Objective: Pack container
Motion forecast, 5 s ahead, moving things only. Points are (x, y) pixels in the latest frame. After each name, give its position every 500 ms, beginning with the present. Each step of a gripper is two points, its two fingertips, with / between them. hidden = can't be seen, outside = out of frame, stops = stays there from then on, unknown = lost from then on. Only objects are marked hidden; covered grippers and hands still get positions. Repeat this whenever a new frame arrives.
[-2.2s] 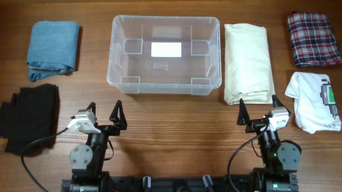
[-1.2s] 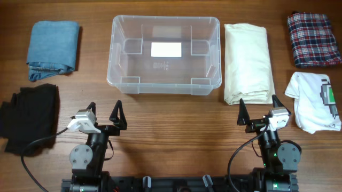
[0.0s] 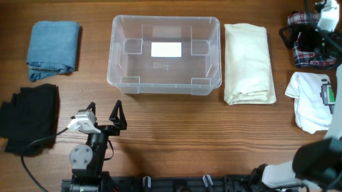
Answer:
folded cream cloth: (248, 64) (248, 64) (248, 64) (247, 64) (245, 65) (244, 67) (263, 43) (201, 16) (179, 16) (171, 24) (168, 30)
robot's right gripper: (281, 31)/(307, 33) (270, 53)/(284, 61) (265, 57)/(277, 65) (256, 56)/(268, 64) (248, 61)/(250, 62) (250, 63)/(251, 64) (273, 29)/(275, 28) (212, 17)/(214, 13) (166, 26)/(167, 23) (166, 30)/(166, 27) (165, 34)/(165, 31)

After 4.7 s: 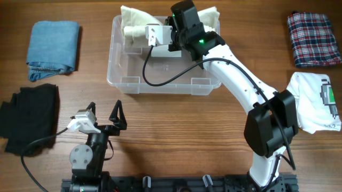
folded cream cloth: (168, 27) (168, 32) (167, 40) (165, 55) (165, 63) stops
folded plaid cloth: (313, 40) (313, 40) (313, 40) (313, 40) (313, 40) (313, 40) (313, 40) (313, 40) (313, 40) (309, 37) (292, 26)
robot's right gripper: (166, 29)/(166, 26) (164, 35)/(164, 33) (164, 40)/(164, 36) (156, 62)/(159, 33) (163, 45)/(179, 16) outside/(327, 1) (336, 33)/outside (341, 53)/outside (328, 57)/(339, 72) (327, 49)/(337, 60) (301, 45)/(301, 45)

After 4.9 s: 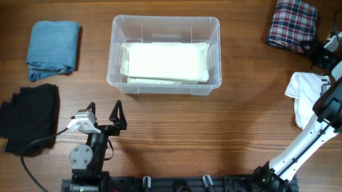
folded plaid cloth: (292, 26) (293, 27) (297, 31) (268, 23) (192, 25) (144, 36) (127, 42) (128, 43) (131, 46) (142, 51) (148, 53)
robot's right gripper: (301, 43)/(303, 46) (297, 47)/(298, 48) (308, 21)/(308, 21) (286, 6)/(287, 7) (203, 5)/(204, 4) (136, 29)/(138, 28) (126, 35)/(127, 33) (119, 47)/(120, 46) (127, 58)/(133, 51) (144, 54)/(167, 46) (150, 39)/(156, 37)

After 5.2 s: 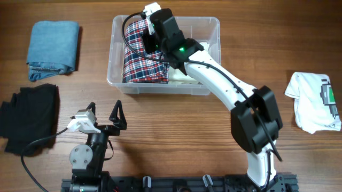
white printed T-shirt: (314, 102) (314, 102) (314, 102) (314, 102) (314, 102) (314, 102) (314, 102) (314, 102) (313, 99) (311, 92) (306, 84)
robot's right gripper: (145, 31)/(146, 31) (149, 46)/(149, 46) (178, 16)/(205, 10) (311, 45)/(337, 67) (321, 93)/(329, 120) (321, 117)/(318, 142) (323, 119)/(321, 143) (316, 118)/(316, 140) (315, 103)/(316, 124) (315, 110)/(315, 115) (305, 105)/(305, 106)

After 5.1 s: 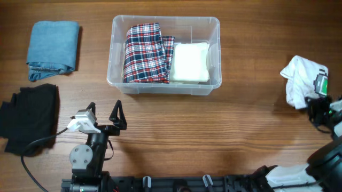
white printed T-shirt: (305, 82) (281, 66) (242, 45) (192, 36) (149, 55) (139, 33) (134, 17) (135, 16) (136, 18) (139, 28) (142, 36)
robot's right gripper: (307, 98)/(307, 99) (306, 73)/(306, 73) (270, 31)/(270, 31) (186, 26)/(186, 26) (145, 49)/(145, 49) (138, 3)/(138, 3) (147, 4)/(147, 4) outside outside (131, 22)/(132, 21) (126, 43)/(130, 43)

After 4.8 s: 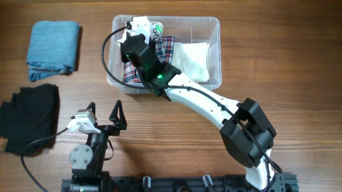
white printed T-shirt: (141, 34) (143, 40) (144, 45) (148, 49) (152, 52) (153, 53) (153, 53) (153, 53) (153, 53) (150, 54) (147, 55)
robot's right gripper: (128, 35)/(131, 35) (118, 51)/(138, 47) (140, 57)/(154, 53) (156, 68)/(166, 66) (184, 54)/(185, 54) (183, 60)/(183, 60) (158, 77)/(158, 77) (163, 69)/(166, 68) (176, 63)/(179, 63) (161, 71)/(173, 68) (153, 72)/(170, 67)

